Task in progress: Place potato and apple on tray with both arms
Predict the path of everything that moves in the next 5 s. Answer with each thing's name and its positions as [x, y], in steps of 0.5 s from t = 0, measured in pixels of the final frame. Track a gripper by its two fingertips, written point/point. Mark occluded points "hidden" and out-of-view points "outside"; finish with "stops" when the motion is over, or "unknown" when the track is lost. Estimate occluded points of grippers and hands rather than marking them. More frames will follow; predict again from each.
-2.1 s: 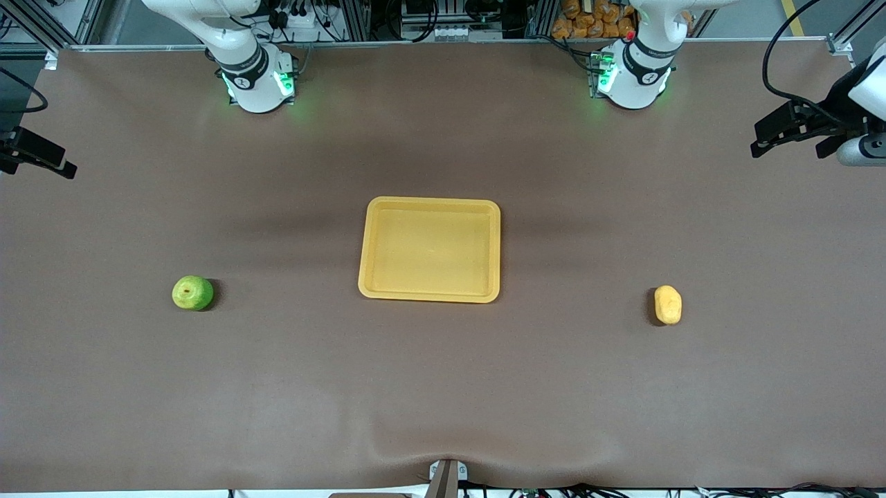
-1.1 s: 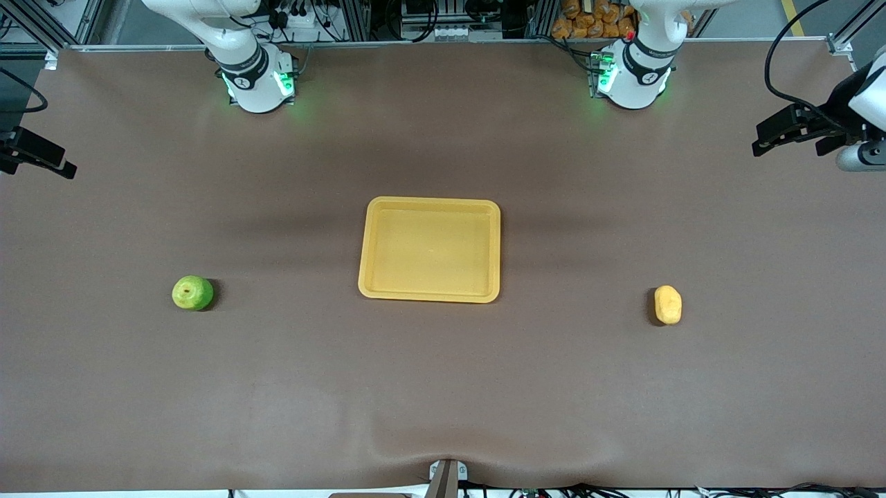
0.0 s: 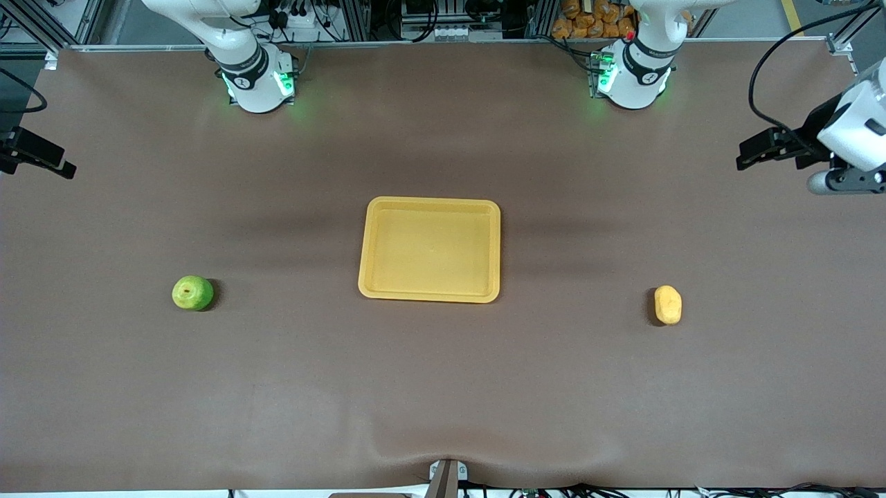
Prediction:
robot's left gripper: [744, 169]/[801, 167] [721, 211]/[772, 209] [709, 239]/[757, 237] [704, 268]/[750, 267] [691, 288]/[735, 288] [673, 303]/[712, 304] [667, 307]/[700, 308] [663, 311]/[694, 313] [660, 313]/[687, 314] [662, 314]/[682, 315] [667, 317]/[688, 318]
robot's right gripper: [18, 169]/[72, 173] [14, 169]/[67, 173] [12, 168]/[66, 173] [22, 174]/[74, 179] [73, 213]/[120, 217] [95, 247]/[140, 248] [127, 295]/[167, 294] [161, 291]/[198, 290] [170, 293]/[206, 292] [175, 299]/[207, 298] [183, 289]/[217, 286]

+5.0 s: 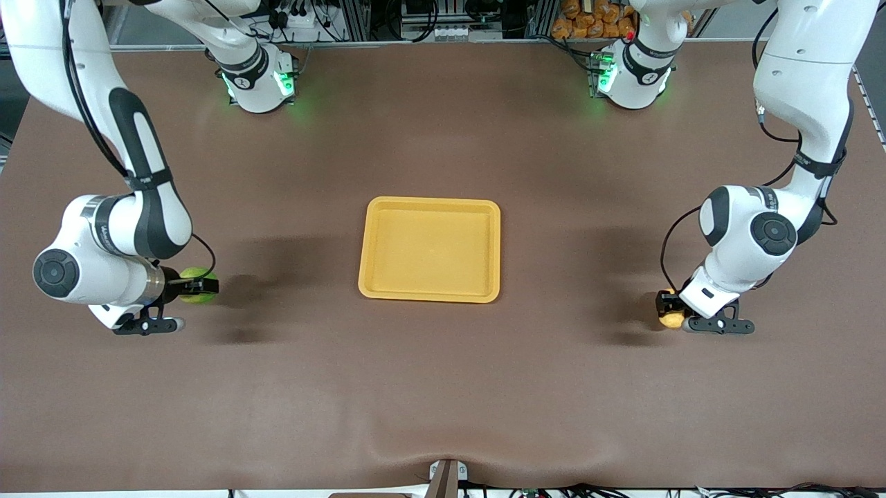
green apple: [195, 285] [257, 269] [315, 254] [352, 247] [384, 242] stops
yellow potato: [671, 308] [644, 300] [613, 290] [557, 279] [504, 269] [479, 261] [476, 257] hidden hidden hidden hidden
robot's left gripper: [666, 317]/[687, 318] [653, 311]/[674, 313] [608, 301]/[629, 301] [557, 292]/[578, 289] [499, 277]/[519, 272] [474, 270]/[494, 266] [475, 269]/[495, 267] stops
robot's right gripper: [181, 291]/[214, 289] [242, 280]/[275, 271] [302, 259]/[336, 257] [348, 243]/[381, 247] [364, 238]/[396, 245] [362, 237]/[397, 246] [319, 246]/[356, 258] [222, 263]/[262, 269] [143, 239]/[188, 241] [83, 211]/[134, 212] [44, 181]/[97, 185]

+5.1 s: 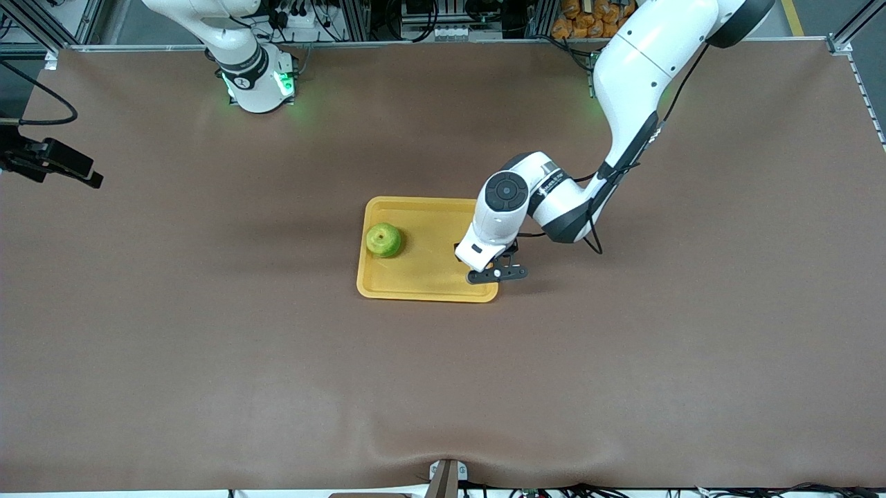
robot's left gripper: [473, 263]/[493, 261] [466, 265]/[502, 261] [491, 269]/[530, 262] [552, 254]/[599, 248] [615, 242]/[668, 232] [686, 201]/[743, 187] [751, 176]/[812, 164] [757, 171]/[819, 160] [782, 149]/[844, 144] [772, 132]/[834, 128] [773, 132]/[836, 128]
robot's right gripper: [47, 177]/[99, 183] [59, 166]/[110, 174] [56, 163]/[110, 171] [49, 162]/[103, 170] [45, 161]/[99, 170] [40, 161]/[94, 170] [35, 160]/[89, 170] stops

